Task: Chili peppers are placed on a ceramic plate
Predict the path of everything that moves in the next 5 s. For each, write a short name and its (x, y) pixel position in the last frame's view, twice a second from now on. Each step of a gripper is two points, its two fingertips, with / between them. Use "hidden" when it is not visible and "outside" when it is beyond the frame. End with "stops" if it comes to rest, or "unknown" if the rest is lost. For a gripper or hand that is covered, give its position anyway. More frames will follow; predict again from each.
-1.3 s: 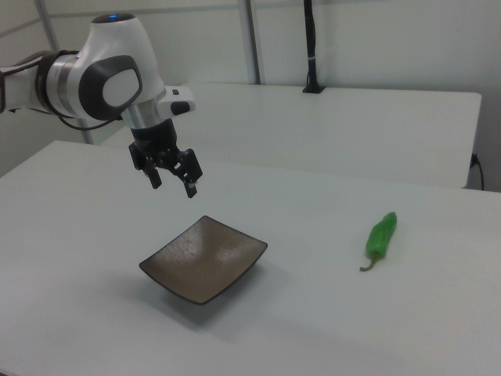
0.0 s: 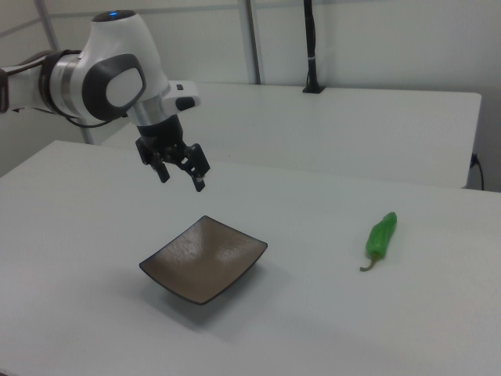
green chili pepper: (380, 238) (380, 238) (380, 238) (380, 238) (373, 231) (364, 221) (354, 212) (306, 226) (257, 242) (214, 255) (214, 255)
gripper: (202, 188)/(169, 180) (267, 187)/(234, 179) (347, 203)/(314, 194) (388, 228)/(355, 217) (399, 244)/(367, 232) (392, 238)/(379, 233) (362, 216)/(349, 211) (275, 196)/(261, 191) (224, 224)/(210, 219) (233, 225)/(200, 211) (220, 222)/(187, 213)

